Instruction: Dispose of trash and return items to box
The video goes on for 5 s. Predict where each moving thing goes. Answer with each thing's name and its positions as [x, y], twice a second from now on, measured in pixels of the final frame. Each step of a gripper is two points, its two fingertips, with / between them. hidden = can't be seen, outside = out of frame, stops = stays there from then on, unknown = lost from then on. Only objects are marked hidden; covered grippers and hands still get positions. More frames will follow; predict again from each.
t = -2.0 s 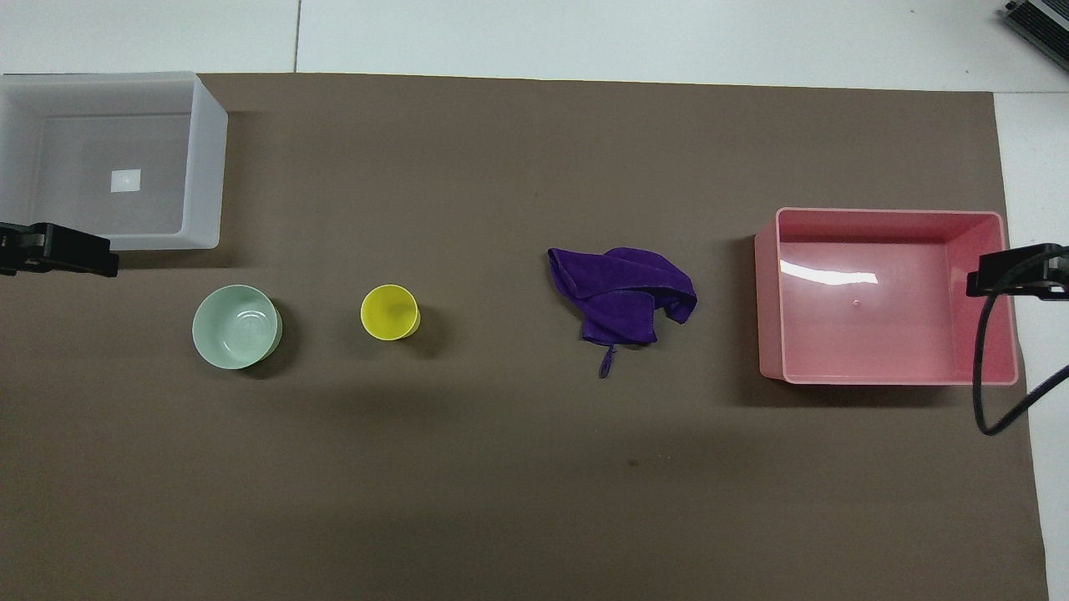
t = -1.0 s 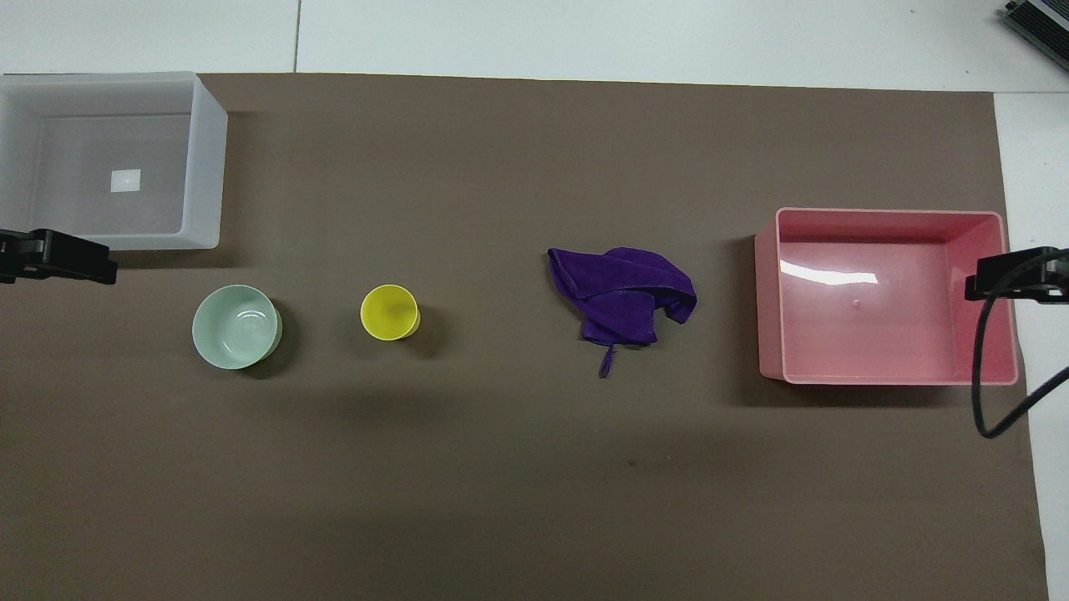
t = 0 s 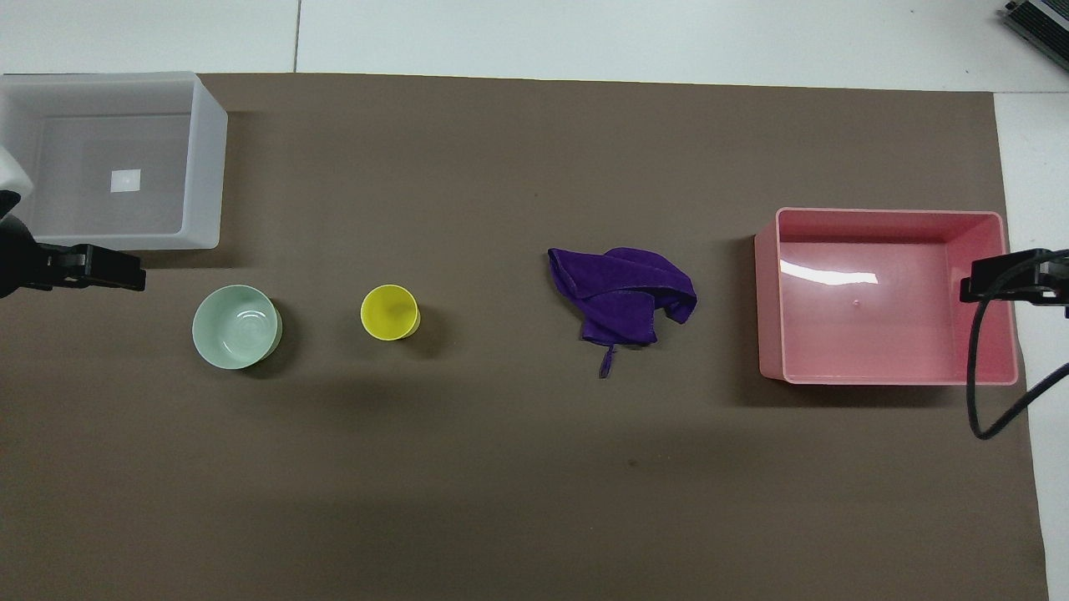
pale green bowl: [237, 327] [237, 327] [237, 327] [237, 327] [242, 331] [252, 335] [236, 297] [199, 229] [140, 178] [92, 145] [88, 147]
purple cloth: [621, 294] [621, 294] [621, 294] [621, 294] [621, 294] [621, 294] [621, 294] [621, 294] [625, 294] [638, 295] [700, 310]
robot's left gripper: [136, 278]/[49, 279] [172, 293]/[97, 295] [209, 319]/[143, 323] [233, 336]/[171, 339] [236, 339]/[197, 343] [221, 337]/[218, 337] [198, 303]/[196, 304] [160, 230]/[157, 231] [95, 180]/[92, 181] [47, 153]/[44, 153] [42, 152]/[40, 152]
robot's right gripper: [1067, 305]/[969, 291] [1022, 294]/[925, 284] [897, 260]/[813, 250] [770, 242]/[699, 235] [709, 248]/[645, 247] [673, 270]/[613, 273] [667, 287]/[614, 291] [646, 292]/[638, 293] [652, 284]/[651, 284] [669, 271]/[667, 271] [749, 267]/[748, 267]

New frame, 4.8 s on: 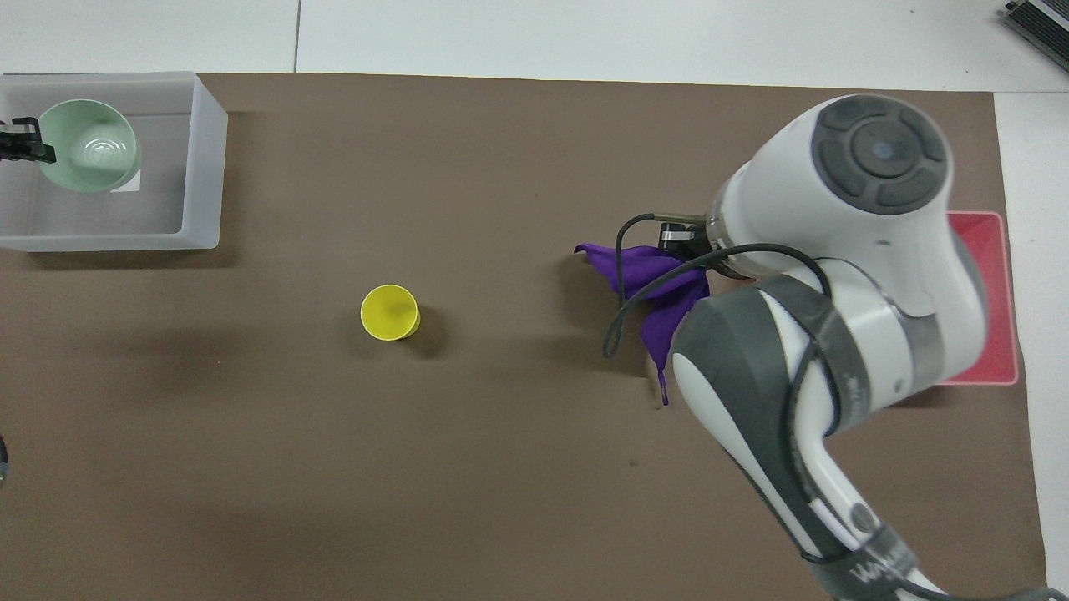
pale green bowl: [87, 145] [92, 150] [107, 159] [115, 169] [114, 174] stops
purple cloth: [661, 297] [778, 337] [885, 353] [973, 339] [946, 297] [874, 297] [865, 307] [852, 310] stops
robot's left gripper: [45, 152]/[43, 153] [51, 156]/[49, 156] [65, 160]/[62, 160] [82, 180]/[80, 180] [78, 177]/[67, 179] [88, 172]/[31, 180] [69, 141]/outside [107, 158]/[31, 156] [191, 194]/[119, 185] [278, 228]/[211, 220] [331, 268]/[268, 256]
robot's right gripper: [703, 260]/[702, 260] [832, 292]/[831, 292] [1006, 322]/[1004, 322] outside outside [974, 272]/[972, 272] [960, 280]/[958, 280] [896, 277]/[895, 276] [887, 280]/[864, 278] [965, 279]/[894, 272] [1059, 297]/[971, 286]

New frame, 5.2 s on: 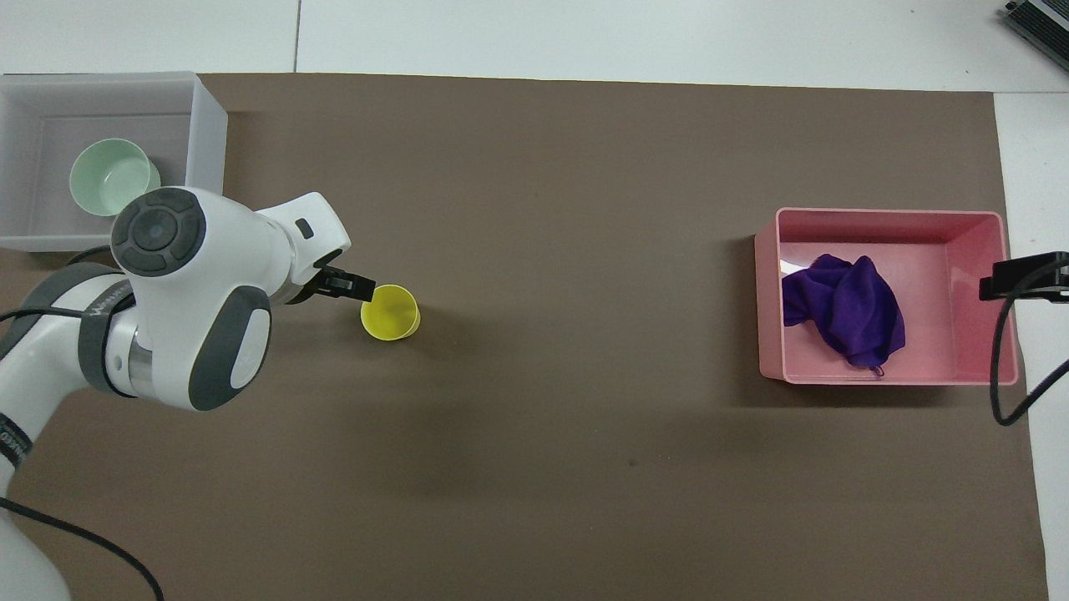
yellow cup: [391, 312] [391, 312] [391, 312] [389, 313] [379, 311] [298, 239] [179, 153] [87, 140] [65, 152] [80, 171] [88, 185]
robot's left gripper: [359, 287]/[297, 273] [382, 316]/[322, 300] [395, 322]/[341, 308] [373, 315]/[367, 314] [362, 305]/[360, 304] [278, 236]/[275, 236] [153, 152]/[150, 152] [43, 138]/[40, 138] [31, 160]/[29, 160] [49, 175]/[46, 175] [58, 189]/[56, 190]
robot's right gripper: outside/[987, 289] [1063, 297]/[969, 288] [1065, 299]/[972, 289] [1065, 299]/[971, 289] [1064, 299]/[970, 290] [1060, 300]/[966, 291] [1059, 301]/[965, 291] [1057, 301]/[964, 291] [1052, 302]/[959, 289] [1039, 314]/[948, 302] [1030, 319]/[940, 306]

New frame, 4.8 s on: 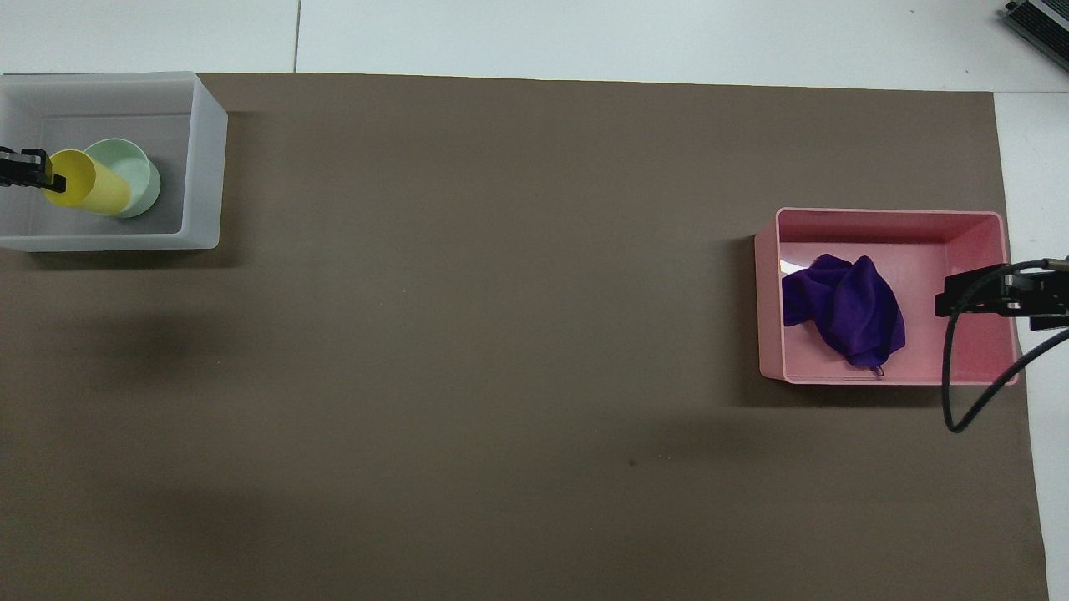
robot's left gripper: [57, 183]/[55, 183] [58, 192]/[56, 192] [64, 180]/[62, 180] [66, 178]/[64, 178] [71, 182]/[52, 183] [86, 165]/[25, 167] [99, 147]/[26, 139] [174, 177]/[96, 160] [163, 214]/[75, 195] [134, 247]/[43, 228] [127, 254]/[35, 236]

